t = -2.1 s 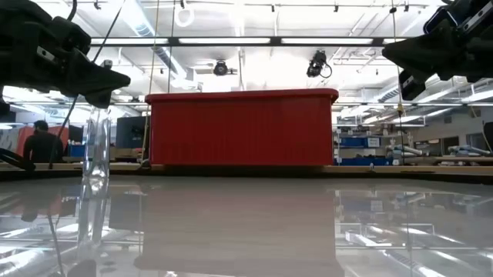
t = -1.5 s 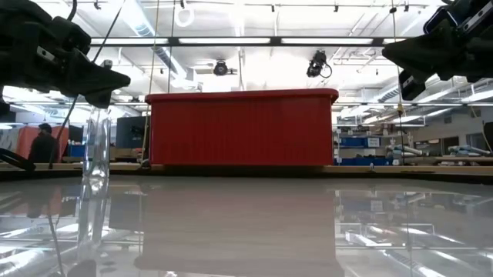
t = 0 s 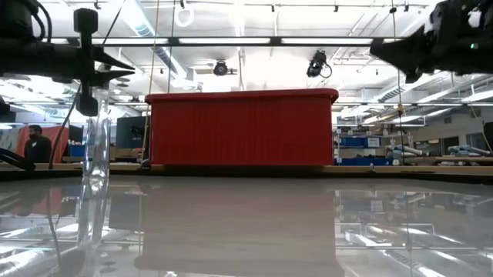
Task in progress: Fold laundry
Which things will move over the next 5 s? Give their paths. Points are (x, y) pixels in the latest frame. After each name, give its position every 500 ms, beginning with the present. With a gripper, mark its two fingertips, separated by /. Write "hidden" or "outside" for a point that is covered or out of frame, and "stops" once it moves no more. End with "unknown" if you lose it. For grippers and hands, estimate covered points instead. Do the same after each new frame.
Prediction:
dark navy shorts: hidden hidden hidden hidden hidden hidden hidden (236, 32) (213, 25) (275, 106) (326, 171)
robot's left gripper: (137, 73)/(137, 71) (148, 74)/(148, 71) (176, 67)/(183, 59) (197, 81)/(205, 75) (214, 106)/(223, 102) (223, 110)/(229, 108) (228, 105)/(228, 105) outside (240, 2)/(240, 2) (266, 84)/(270, 79) (224, 142)/(237, 131)
robot's right gripper: (370, 49)/(369, 51) (358, 76)/(359, 80) (313, 38)/(314, 41) (294, 52)/(295, 55) (302, 56)/(309, 70) (304, 56)/(312, 70) (306, 57)/(312, 68) (305, 42)/(305, 43) (303, 42)/(303, 43) (330, 76)/(331, 77) (336, 123)/(338, 125)

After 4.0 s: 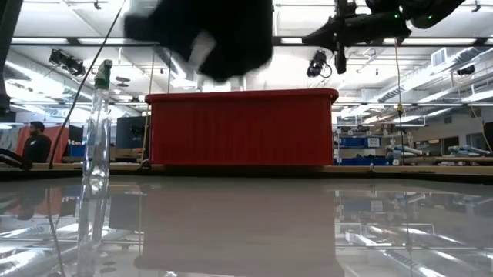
dark navy shorts: (213, 25) (275, 106) (326, 171) (328, 171) (330, 171) (345, 170) (382, 168) (365, 169) (359, 169) (359, 169) (350, 170)
robot's left gripper: (240, 2)/(240, 2) (266, 84)/(270, 79) (224, 142)/(237, 131) (223, 143)/(234, 133) (235, 153)/(246, 144) (248, 173)/(254, 168) (267, 154)/(268, 153) (260, 163)/(261, 162) (255, 168)/(255, 167) (251, 170)/(252, 170) (248, 173)/(248, 172)
robot's right gripper: (303, 42)/(303, 43) (330, 76)/(331, 77) (336, 123)/(338, 125) (388, 156)/(389, 158) (359, 124)/(364, 129) (350, 140)/(360, 147) (347, 151)/(357, 162) (333, 168)/(342, 184) (325, 165)/(325, 165) (330, 133)/(334, 140) (312, 172)/(317, 183)

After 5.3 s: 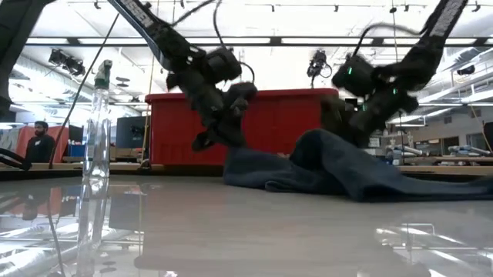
dark navy shorts: (337, 172) (293, 115) (287, 151) (290, 168) (284, 172) (281, 172) (273, 173) (277, 172) (285, 171) (293, 169) (285, 118)
robot's left gripper: (247, 149)/(248, 149) (242, 48)/(242, 48) (222, 134)/(224, 131) (211, 159)/(210, 158) (201, 177)/(201, 176) (199, 171)/(197, 166) (183, 175)/(171, 166) (181, 162)/(179, 160) (198, 144)/(188, 141) (209, 186)/(197, 192) (204, 102)/(204, 101)
robot's right gripper: (311, 160)/(312, 161) (318, 69)/(319, 71) (355, 123)/(360, 140) (317, 133)/(325, 150) (380, 137)/(382, 157) (327, 148)/(331, 164) (328, 179)/(329, 189) (328, 155)/(328, 155) (344, 158)/(344, 158) (345, 159)/(345, 159) (334, 84)/(334, 84)

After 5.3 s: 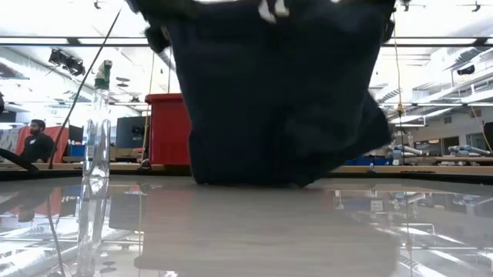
dark navy shorts: (280, 87) (277, 86) (246, 128) (225, 163) (245, 164) (264, 166) (271, 139) (277, 112) (278, 104) (258, 160) (251, 162)
robot's left gripper: (198, 18)/(198, 16) outside (170, 131)/(170, 130) (158, 144)/(158, 144) (149, 148)/(149, 148) (157, 149)/(158, 149) (167, 145)/(168, 144) (232, 45)/(232, 44) (218, 62)/(218, 61) (179, 132)/(180, 126) (177, 135)/(174, 125)
robot's right gripper: (338, 0)/(338, 1) outside (324, 119)/(331, 130) (263, 150)/(270, 163) (315, 136)/(322, 150) (287, 168)/(297, 188) (302, 159)/(303, 160) (329, 40)/(329, 40) (354, 68)/(354, 68) (431, 136)/(428, 150) (350, 153)/(359, 163)

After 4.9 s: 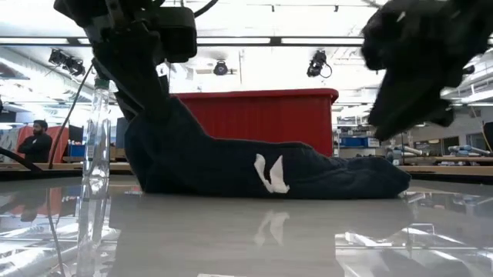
dark navy shorts: (250, 162) (255, 164) (260, 167) (266, 165) (276, 108) (296, 96) (258, 151) (231, 175) (263, 177) (303, 185) (299, 185)
robot's left gripper: (172, 135)/(170, 125) (168, 126)/(166, 113) (158, 124)/(153, 112) (155, 127)/(149, 115) (169, 49)/(169, 47) outside (155, 158)/(156, 157) (172, 139)/(174, 138) (118, 145)/(133, 128) (186, 120)/(197, 98) (215, 176)/(225, 167)
robot's right gripper: (362, 133)/(370, 145) (445, 83)/(439, 104) (358, 102)/(362, 127) (358, 171)/(361, 191) (331, 22)/(331, 25) outside (314, 133)/(322, 138) (293, 102)/(297, 116) (333, 194)/(334, 204) (491, 176)/(490, 189) (438, 165)/(445, 175)

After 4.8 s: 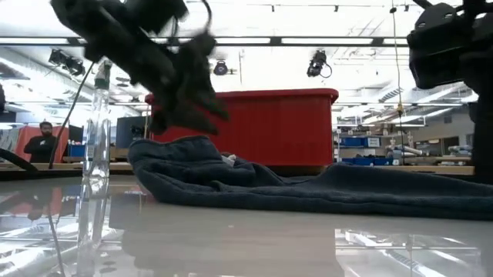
dark navy shorts: (303, 185) (293, 185) (291, 185) (291, 185) (325, 158) (330, 142) (301, 153) (302, 166) (306, 169) (303, 171) (302, 172)
robot's left gripper: (220, 140)/(230, 128) (205, 181)/(215, 175) (200, 107)/(195, 98) (169, 140)/(126, 149) (148, 193)/(132, 200) (159, 117)/(157, 117) (218, 103)/(218, 103) (229, 153)/(232, 152) (236, 132)/(244, 125) (240, 119)/(244, 107) (230, 146)/(224, 145)
robot's right gripper: (472, 168)/(476, 180) outside outside/(490, 148) outside/(435, 171) (460, 217)/(452, 217) (408, 88)/(408, 88) (382, 117)/(382, 117) (357, 157)/(359, 158) (354, 140)/(362, 146) (359, 131)/(366, 136) (352, 145)/(353, 148)

